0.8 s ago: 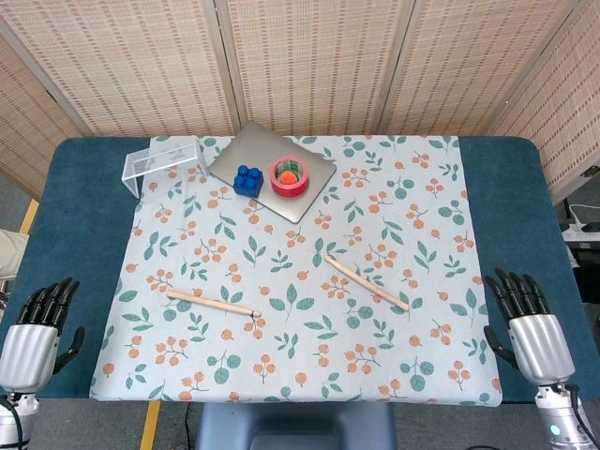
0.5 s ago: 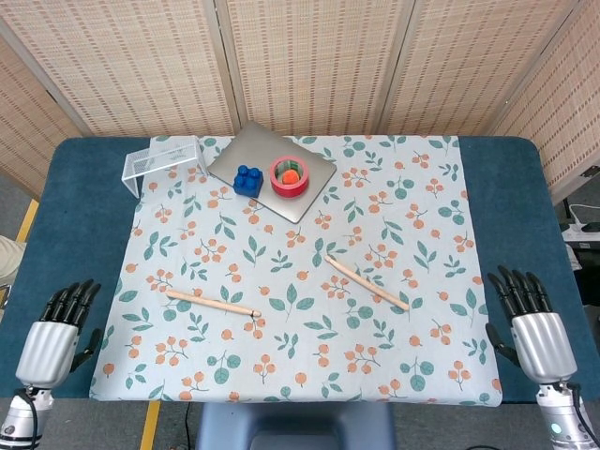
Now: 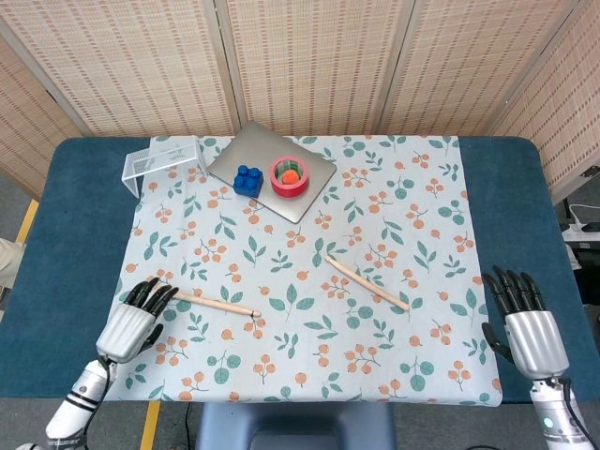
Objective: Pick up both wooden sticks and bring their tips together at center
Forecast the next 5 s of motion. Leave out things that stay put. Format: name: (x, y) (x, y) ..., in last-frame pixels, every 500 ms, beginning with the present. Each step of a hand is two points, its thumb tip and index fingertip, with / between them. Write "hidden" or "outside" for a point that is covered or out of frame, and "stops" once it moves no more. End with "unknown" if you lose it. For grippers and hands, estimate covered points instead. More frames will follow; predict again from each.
wooden drumstick: (213, 303) (213, 303) (208, 307) (206, 309) (206, 307) (207, 304) (199, 304) (194, 303) (192, 302) stops
wooden drumstick: (367, 283) (367, 283) (367, 283) (367, 283) (367, 283) (367, 283) (367, 283) (367, 283) (367, 285) (367, 286) (367, 296)
left robot hand: (161, 325)/(177, 288) (190, 322)/(209, 292) (191, 316)/(201, 297) (191, 315)/(200, 298) (188, 313)/(198, 296) (188, 310)/(195, 295) (179, 309)/(186, 296) (175, 309)/(181, 295) (173, 307)/(179, 295) stops
right robot hand: (485, 323)/(484, 274) (484, 324)/(482, 275) (484, 324)/(482, 275) (485, 324)/(484, 275) (483, 326)/(482, 277) (452, 315)/(446, 266) (414, 305)/(405, 266) (392, 306)/(384, 277) (388, 306)/(381, 280) (387, 303)/(381, 282) (387, 305)/(383, 286)

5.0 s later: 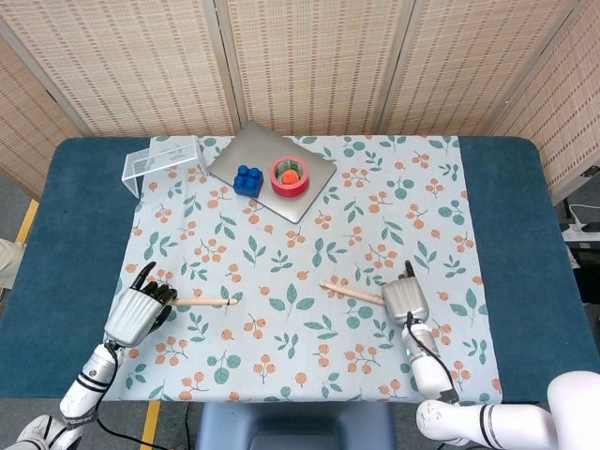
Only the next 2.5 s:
wooden drumstick: (188, 301) (186, 300) (181, 279) (198, 268) (233, 278) (242, 290)
wooden drumstick: (367, 296) (367, 292) (349, 290) (320, 293) (295, 294) (296, 289)
left robot hand: (171, 307)/(175, 293) (167, 306)/(172, 292) (162, 289)/(166, 275) (178, 279)/(182, 266) (213, 287)/(218, 273) (223, 296)/(228, 282)
right robot hand: (387, 305)/(383, 286) (389, 303)/(385, 284) (374, 303)/(369, 285) (350, 306)/(343, 288) (326, 307)/(320, 289) (327, 303)/(322, 284)

